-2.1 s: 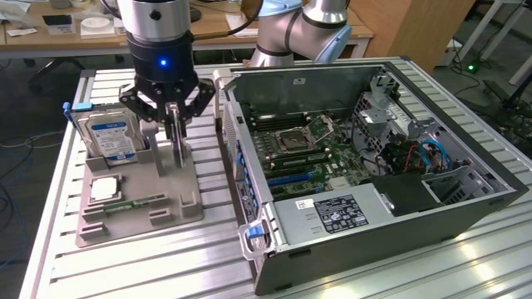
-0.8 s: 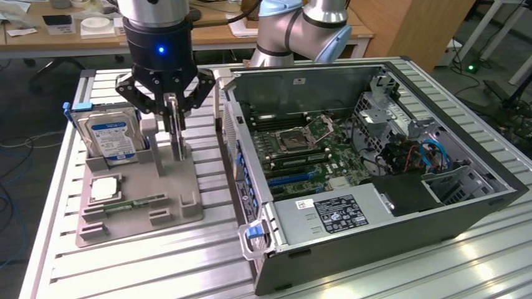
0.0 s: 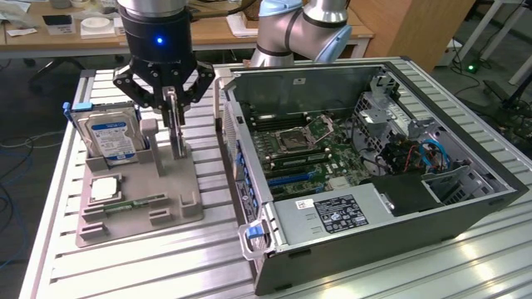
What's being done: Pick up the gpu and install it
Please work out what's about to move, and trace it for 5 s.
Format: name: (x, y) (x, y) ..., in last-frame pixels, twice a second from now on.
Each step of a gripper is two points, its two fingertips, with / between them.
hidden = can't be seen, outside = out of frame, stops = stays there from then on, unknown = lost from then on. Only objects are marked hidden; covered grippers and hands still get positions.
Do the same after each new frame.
graphics card: (175, 122) (174, 119) (174, 116) (173, 112) (172, 109) (171, 105) (171, 102) (170, 98) (170, 95) (169, 92) (169, 89)
gripper: (180, 123)/(168, 125) (180, 120)/(168, 122) (179, 118)/(167, 119) (179, 115)/(167, 116) (179, 112)/(166, 113) (178, 109)/(165, 110) (178, 106)/(165, 107) (177, 103)/(164, 104) (177, 100)/(164, 101) (176, 98)/(163, 99) (176, 95)/(163, 96)

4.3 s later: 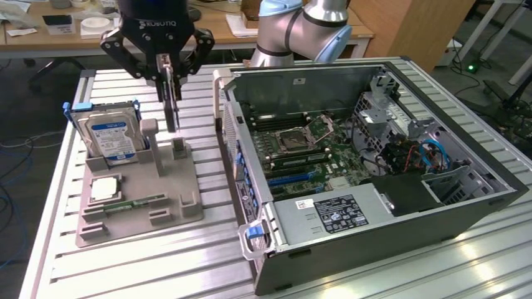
graphics card: (170, 93) (169, 90) (168, 87) (168, 85) (169, 85) (172, 84) (176, 84) (178, 84) (180, 84) (183, 84) (185, 84)
gripper: (177, 99)/(163, 100) (176, 96)/(163, 97) (176, 93)/(162, 94) (175, 91)/(162, 92) (176, 91)/(162, 92) (178, 91)/(165, 92) (182, 91)/(168, 92) (184, 90)/(171, 91) (186, 90)/(173, 91) (188, 90)/(175, 91) (191, 90)/(177, 91)

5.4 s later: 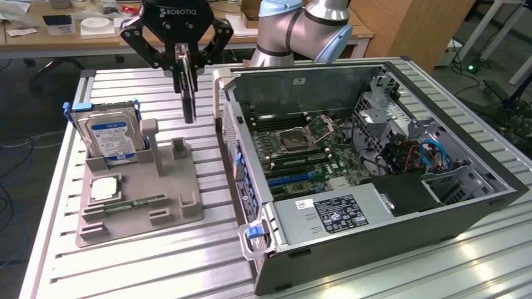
graphics card: (187, 84) (189, 83) (191, 83) (193, 83) (194, 83) (196, 83) (198, 83) (200, 83) (202, 83) (204, 83) (208, 83)
gripper: (192, 90)/(179, 91) (194, 90)/(181, 91) (195, 90)/(182, 91) (197, 89)/(184, 90) (198, 89)/(185, 90) (199, 89)/(187, 90) (201, 89)/(188, 90) (203, 89)/(190, 90) (205, 89)/(192, 90) (207, 89)/(195, 89) (210, 88)/(197, 89)

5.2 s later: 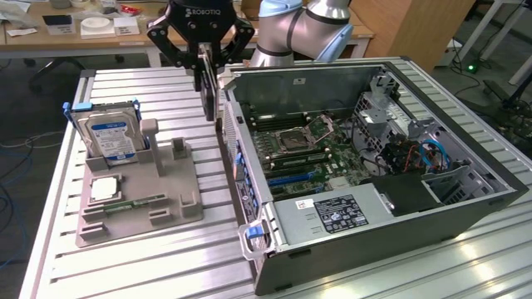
graphics card: (209, 83) (211, 83) (214, 83) (217, 83) (220, 82) (224, 82) (226, 82) (229, 82) (231, 82) (234, 82) (237, 82)
gripper: (211, 88)/(198, 89) (214, 88)/(201, 89) (216, 88)/(204, 89) (219, 88)/(207, 89) (222, 87)/(210, 88) (225, 87)/(213, 88) (227, 87)/(215, 88) (229, 87)/(217, 88) (232, 86)/(220, 87) (235, 86)/(223, 87) (237, 86)/(225, 87)

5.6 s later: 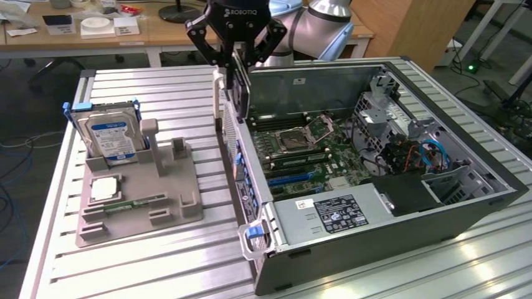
graphics card: (241, 82) (244, 82) (247, 82) (249, 82) (252, 82) (254, 82) (256, 82) (258, 82) (261, 82) (263, 82) (266, 82)
gripper: (240, 86)/(228, 87) (243, 86)/(231, 87) (245, 86)/(234, 87) (248, 86)/(236, 86) (250, 85)/(238, 86) (252, 85)/(241, 86) (254, 85)/(243, 86) (256, 85)/(245, 86) (259, 85)/(247, 86) (260, 85)/(249, 86) (263, 84)/(252, 85)

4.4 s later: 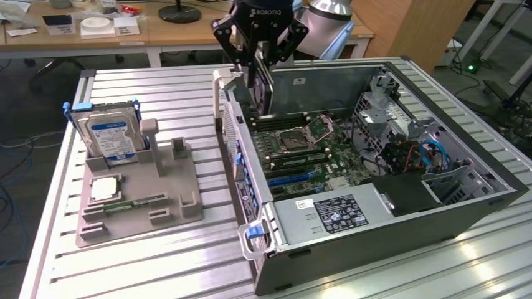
graphics card: (263, 82) (265, 82) (268, 82) (271, 82) (274, 82) (277, 82) (280, 82) (283, 82) (285, 82) (288, 82) (290, 82)
gripper: (260, 85)/(249, 86) (262, 85)/(251, 85) (265, 84)/(254, 85) (268, 84)/(256, 85) (270, 84)/(259, 85) (273, 84)/(262, 84) (276, 83)/(265, 84) (279, 83)/(268, 84) (281, 83)/(271, 84) (284, 83)/(273, 84) (287, 83)/(276, 83)

